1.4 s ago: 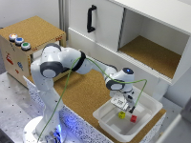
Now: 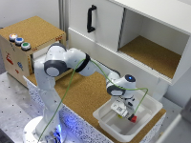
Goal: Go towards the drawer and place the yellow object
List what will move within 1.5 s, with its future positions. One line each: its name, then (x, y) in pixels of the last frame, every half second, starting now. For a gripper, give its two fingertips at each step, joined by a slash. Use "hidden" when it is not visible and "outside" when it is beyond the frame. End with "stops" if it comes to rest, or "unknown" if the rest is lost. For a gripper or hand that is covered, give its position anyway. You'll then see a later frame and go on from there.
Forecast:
gripper: (126, 114)/(121, 110) (126, 99)/(122, 97) (115, 72)/(110, 71) (97, 57)/(93, 57)

